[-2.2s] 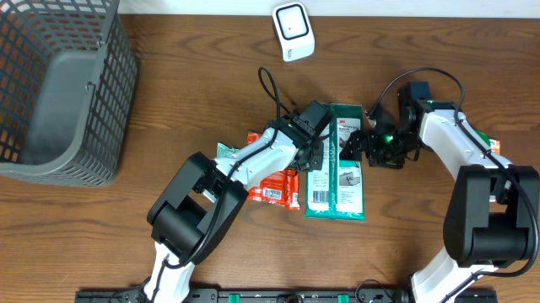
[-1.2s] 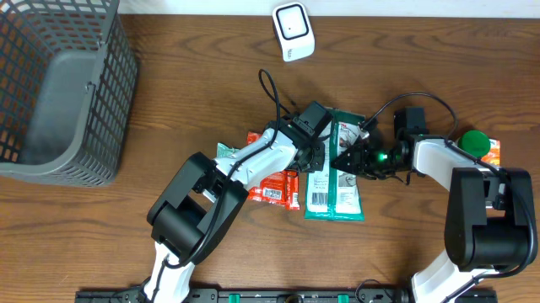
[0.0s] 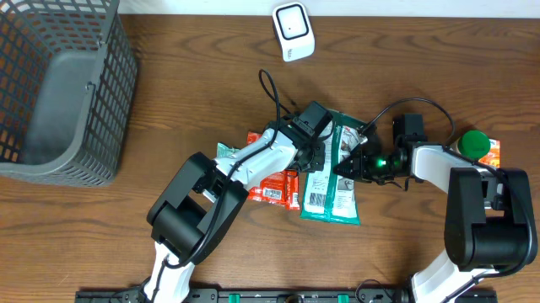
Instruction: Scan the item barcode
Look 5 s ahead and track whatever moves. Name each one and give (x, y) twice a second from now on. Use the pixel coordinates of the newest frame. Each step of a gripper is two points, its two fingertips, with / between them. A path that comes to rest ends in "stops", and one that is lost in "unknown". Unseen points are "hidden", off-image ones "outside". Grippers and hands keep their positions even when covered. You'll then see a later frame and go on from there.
green and white 3M package: (336, 167) (339, 169) (360, 146) (373, 105) hidden (305, 13) (295, 8) (281, 4) (263, 11) (268, 20) (300, 27)
robot's left gripper: (308, 164)/(311, 165) (275, 126)/(284, 126) (177, 123)/(197, 117) (143, 128)/(177, 113) stops
robot's right gripper: (336, 171)/(336, 171) (339, 174)/(339, 174) (357, 156)/(357, 156) (369, 110)/(369, 110) (341, 51)/(341, 51) (285, 6)/(285, 6) outside (264, 2)/(264, 2) (265, 25)/(265, 25) (264, 33)/(264, 33) (265, 26)/(265, 26)

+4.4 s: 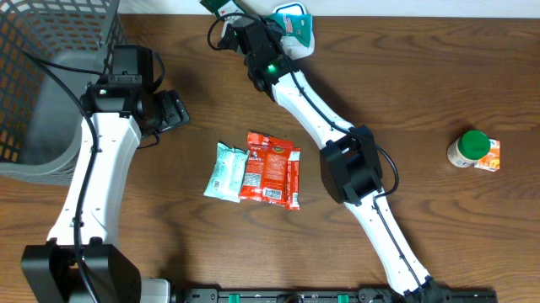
green and white 3M package: (262, 19) (293, 26) (325, 33) (360, 57) (399, 105) (418, 127) (402, 134) (403, 134) (412, 137) (429, 145) (429, 145)
robot's right gripper: (264, 33)/(264, 33) (263, 30)/(263, 30) outside (346, 63)/(346, 63) (396, 101)/(396, 101) (413, 123)/(413, 123) (400, 127)/(431, 126) (363, 128)/(382, 129) (373, 139)/(395, 139) (389, 145)/(414, 144) (335, 126)/(359, 133)

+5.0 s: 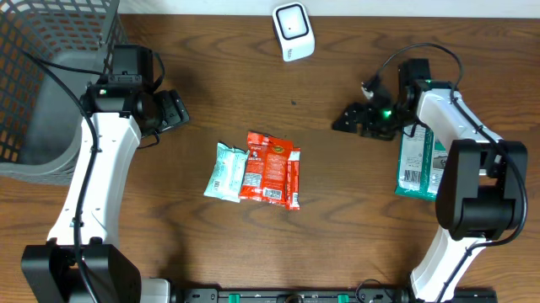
red snack pouch: (267, 168) (267, 168) (267, 168) (264, 169) (262, 169) (266, 165) (297, 149) (327, 142) (322, 151) stops
robot's left gripper: (142, 129)/(178, 114) (142, 129)/(178, 114) (142, 129)/(178, 114) (142, 129)/(178, 114) (142, 129)/(178, 114) (142, 129)/(178, 114) (142, 129)/(178, 114) (142, 129)/(178, 114) (142, 129)/(178, 114) (180, 116)/(206, 107) (280, 134)/(288, 135)
robot's right gripper: (335, 126)/(359, 133) (296, 136)/(312, 140) (276, 154)/(293, 153) (265, 164)/(284, 164) (263, 168)/(273, 169) (269, 169)/(269, 169) (304, 146)/(304, 146) (334, 144)/(334, 144) (330, 150)/(345, 155) (324, 154)/(347, 162) (337, 157)/(350, 163)

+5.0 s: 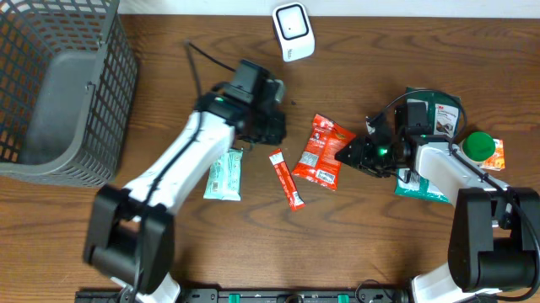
robot's left gripper: (276, 132)/(284, 133) (290, 154)/(297, 155) (301, 161)/(308, 163) (301, 159)/(308, 160) (295, 154)/(304, 157) (294, 144)/(303, 146) (305, 146)/(314, 147) (302, 152)/(316, 155) (294, 159)/(319, 164) (291, 142)/(315, 144) (296, 141)/(319, 144)
robot's right gripper: (336, 156)/(350, 163) (338, 156)/(349, 161) (334, 156)/(343, 160) (324, 156)/(332, 159) (321, 153)/(330, 155) (323, 147)/(335, 151) (332, 140)/(344, 146) (332, 140)/(344, 146) (332, 141)/(344, 147) (340, 157)/(346, 161) (319, 179)/(326, 182)

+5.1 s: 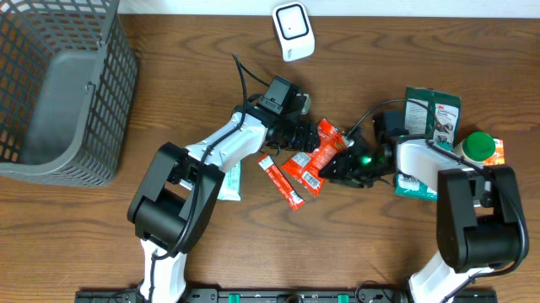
red snack pouch: (316, 157) (319, 159) (318, 158) (318, 157) (318, 157) (317, 158) (314, 159) (313, 161) (329, 160) (344, 159) (345, 141)
thin red stick sachet: (281, 182) (281, 182) (281, 182) (281, 182) (281, 182) (281, 183) (280, 184) (276, 188) (275, 190) stops
robot's left gripper: (296, 142)/(318, 144) (303, 156)/(322, 161) (307, 164)/(314, 166) (308, 164)/(313, 166) (308, 165)/(313, 166) (311, 166)/(312, 167) (305, 164)/(306, 164) (302, 164)/(312, 165) (280, 131)/(302, 138) (189, 118)/(224, 116) (176, 126)/(213, 122)
robot's right gripper: (322, 173)/(331, 178) (333, 148)/(351, 159) (331, 147)/(347, 154) (328, 150)/(342, 156) (320, 152)/(333, 157) (316, 153)/(329, 157) (314, 156)/(324, 159) (313, 157)/(314, 157) (318, 159)/(319, 160) (347, 155)/(348, 155) (345, 156)/(347, 156)

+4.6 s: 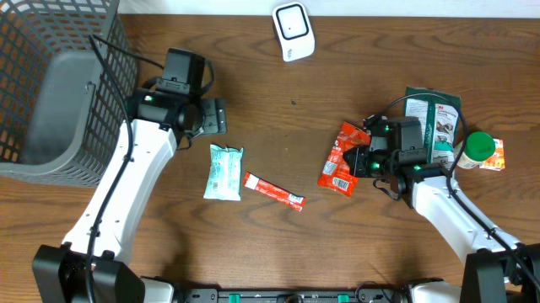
red snack pouch: (344, 159) (346, 137) (347, 120) hidden (297, 8) (293, 7) (290, 8) (290, 10) (291, 11) (292, 8) (292, 3)
robot's right gripper: (347, 155)/(349, 155) (346, 157)/(348, 157) (345, 101)/(348, 100) (325, 19)/(328, 17) outside outside outside (278, 6)/(280, 4) (279, 7)/(280, 6) (279, 7)/(281, 6) outside

